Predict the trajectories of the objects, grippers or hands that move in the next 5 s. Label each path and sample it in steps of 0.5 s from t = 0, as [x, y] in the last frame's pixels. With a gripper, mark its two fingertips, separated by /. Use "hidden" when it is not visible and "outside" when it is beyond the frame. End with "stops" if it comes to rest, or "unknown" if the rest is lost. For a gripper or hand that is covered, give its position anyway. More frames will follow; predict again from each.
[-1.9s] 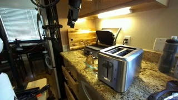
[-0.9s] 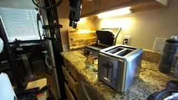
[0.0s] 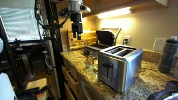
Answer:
gripper: [79, 40]/[75, 38] [79, 40]/[75, 38] [81, 42]/[77, 40] [85, 48]/[80, 45] [86, 52]/[81, 50] [86, 52]/[81, 49] [88, 52]/[83, 50] [89, 55]/[84, 52] [91, 56]/[86, 54] [93, 57]/[89, 56] [92, 57]/[91, 57]

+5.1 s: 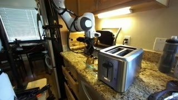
slice of bread: [90, 61] [91, 58] [93, 56] [95, 52] [98, 47] [100, 41] [104, 39] [109, 38] [113, 40] [115, 44] [116, 53]
gripper: [92, 57]/[91, 57] [93, 56]/[92, 56] [95, 53]/[95, 53] [97, 49]/[96, 48] [101, 43]/[100, 43] [102, 37]/[101, 37] [107, 35]/[106, 35] [112, 33]/[110, 33] [116, 35]/[114, 35] [117, 39]/[116, 39] [120, 40]/[114, 40]

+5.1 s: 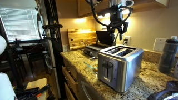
gripper: [121, 40]/[114, 40] [122, 37]/[110, 37] [122, 38]/[110, 38] [122, 38]/[110, 38] [129, 32]/[115, 33] [125, 29]/[111, 30] [118, 27]/[105, 29] [111, 28]/[99, 29] [110, 29]/[98, 30] [110, 30]/[98, 31] [111, 24]/[99, 27]

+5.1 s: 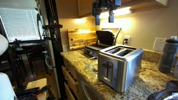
gripper: [111, 23]/[99, 25] [105, 24]/[94, 26] [101, 37]/[91, 36] [102, 47]/[92, 43] [102, 48]/[93, 45] [102, 50]/[92, 46] [104, 54]/[94, 50] [103, 61]/[96, 57] [103, 64]/[101, 62] [105, 65]/[104, 65] [105, 65]/[105, 65]

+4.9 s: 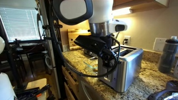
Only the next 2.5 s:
black toaster lever: [107, 66] [106, 72] [106, 75] stops
gripper: [105, 65]/[105, 64] [104, 70]/[104, 70] [104, 73]/[103, 73] [105, 71]/[104, 71] [109, 65]/[107, 64] [107, 59]/[97, 55]

